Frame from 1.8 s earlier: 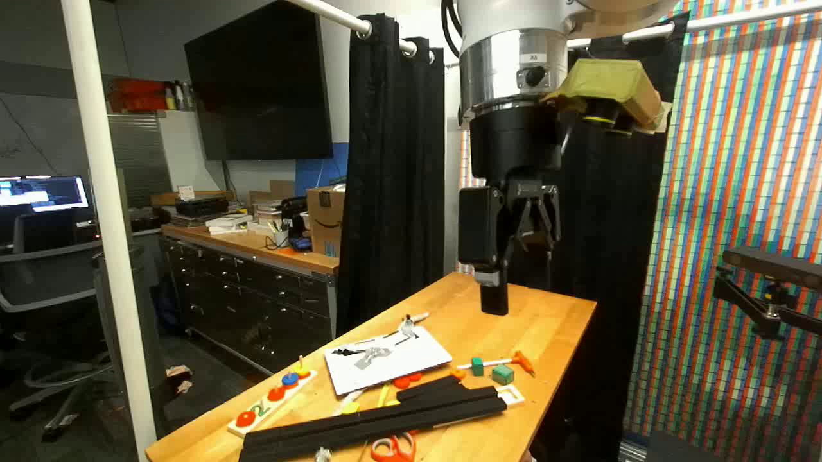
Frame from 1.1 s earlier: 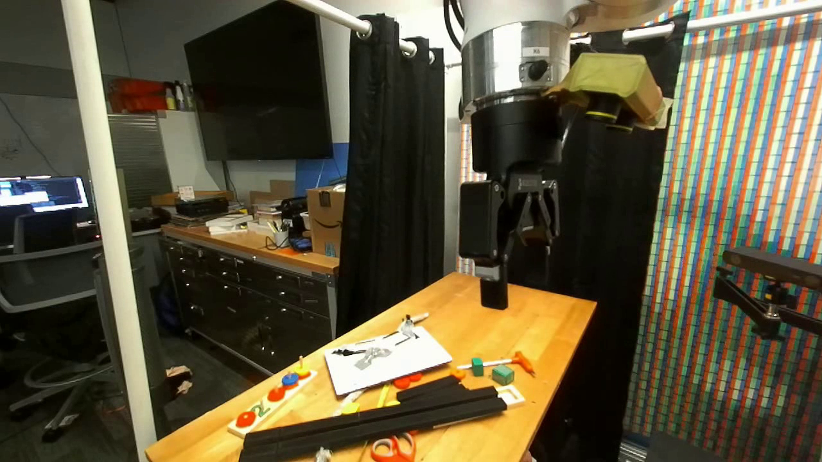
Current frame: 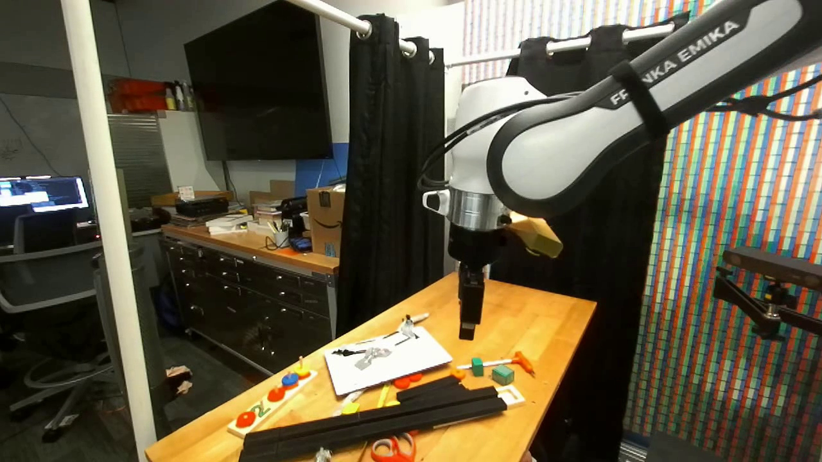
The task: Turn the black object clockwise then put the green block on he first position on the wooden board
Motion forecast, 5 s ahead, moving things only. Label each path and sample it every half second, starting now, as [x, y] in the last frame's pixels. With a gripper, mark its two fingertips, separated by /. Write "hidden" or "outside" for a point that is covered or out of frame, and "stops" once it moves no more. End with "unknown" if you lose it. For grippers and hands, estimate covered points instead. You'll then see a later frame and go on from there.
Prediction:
gripper: [464, 305]/[466, 336] [464, 347]/[476, 375] [459, 372]/[476, 397] [447, 381]/[464, 405] [442, 384]/[459, 410] [445, 388]/[462, 415] [445, 391]/[461, 418] [444, 390]/[459, 418] [444, 393]/[457, 418] [444, 396]/[454, 416] [438, 400]/[448, 421]

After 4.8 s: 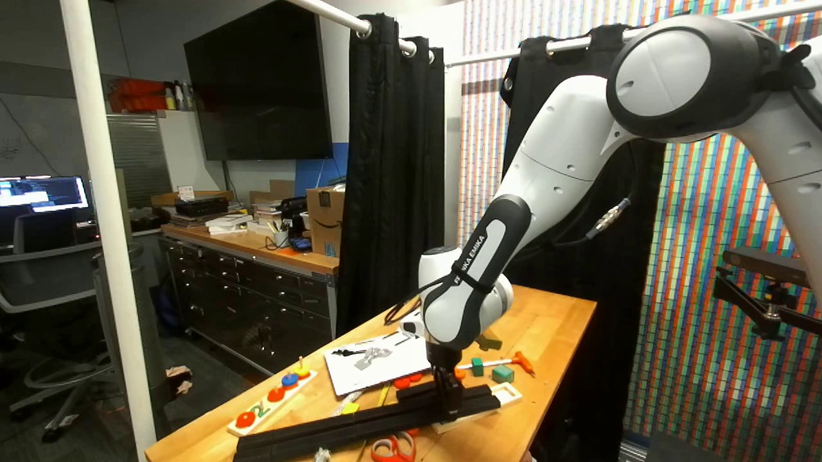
peg board with coloured rings: [272, 402] [276, 395] [280, 388] [284, 380] [291, 370] [298, 360] stops
gripper: [442, 398]/[452, 418] [432, 404]/[442, 425] [433, 410]/[439, 432] [434, 422]/[430, 442] [434, 427]/[423, 447] [437, 437]/[424, 457] [440, 437]/[424, 457] [447, 436]/[425, 461] [447, 396]/[424, 417] [475, 335]/[447, 345] [492, 327]/[459, 331]

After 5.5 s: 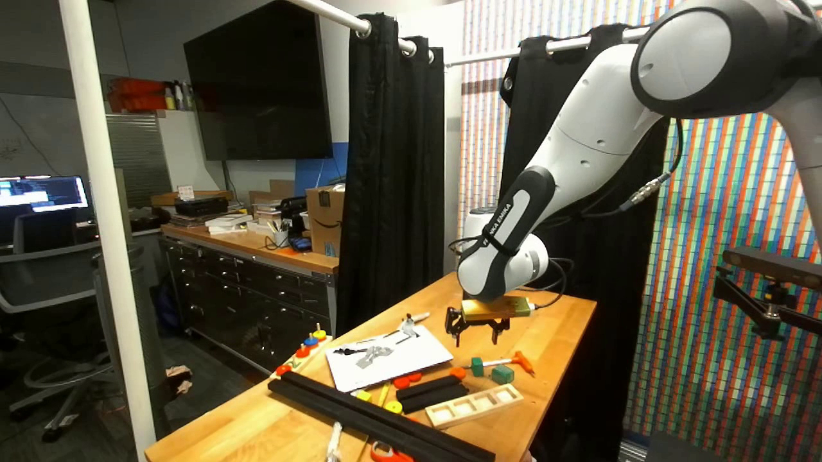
green block: [478, 367] [478, 367] [478, 367] [479, 367] [481, 365] [480, 362] [486, 370] [496, 382] stops
gripper: [493, 342]/[459, 345] [495, 352]/[461, 355] [498, 358]/[464, 359] [492, 363]/[474, 363] [489, 364]/[479, 364] [485, 354]/[475, 354] [491, 365]/[480, 365] [502, 379]/[491, 380] stops

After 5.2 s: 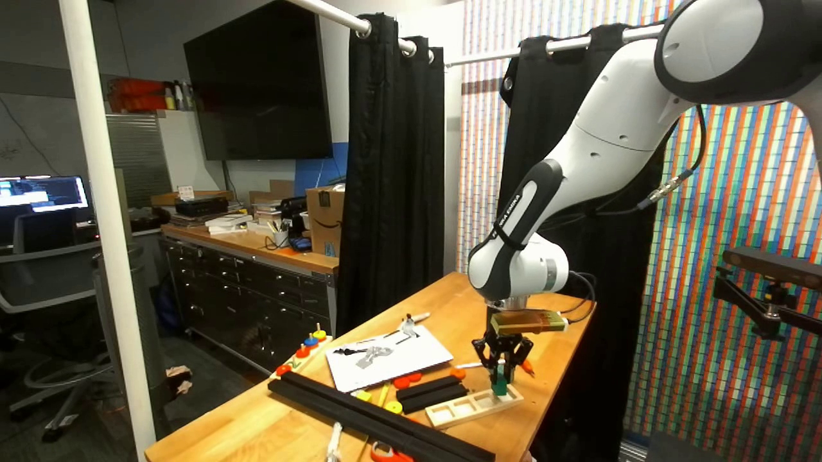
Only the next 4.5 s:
gripper: [506, 381]/[496, 382] [508, 380]/[497, 381] [510, 380]/[500, 381] [512, 380]/[502, 382] [514, 384]/[503, 385] [521, 385]/[498, 387] [524, 368]/[489, 371] [532, 337]/[496, 339] [561, 295]/[526, 300] [631, 245]/[614, 251]

